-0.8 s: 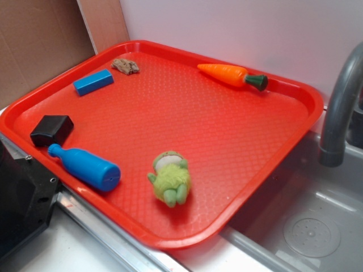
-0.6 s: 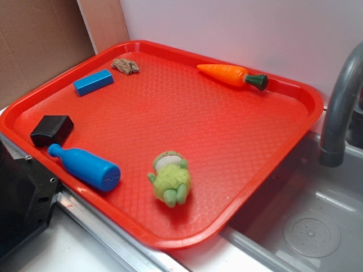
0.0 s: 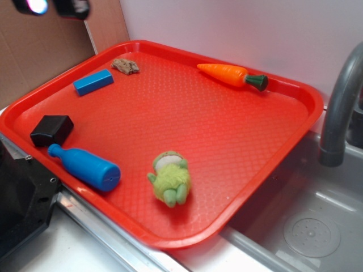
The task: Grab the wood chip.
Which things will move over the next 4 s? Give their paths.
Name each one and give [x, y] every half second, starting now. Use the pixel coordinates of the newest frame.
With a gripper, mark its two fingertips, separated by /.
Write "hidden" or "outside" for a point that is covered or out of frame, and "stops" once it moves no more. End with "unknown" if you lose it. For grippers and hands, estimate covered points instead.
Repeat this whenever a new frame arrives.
blue rectangular block: [94, 82] [94, 82] [94, 82] [94, 82] [107, 78] [125, 78] [129, 85] [126, 90] [123, 94]
robot's right gripper: [47, 17]/[81, 20] [93, 37]/[130, 30] [94, 34]/[130, 23] [104, 61]/[138, 48] [114, 67]/[146, 55] [111, 73]/[144, 63] [117, 75]/[138, 67] [125, 49]/[142, 43] outside

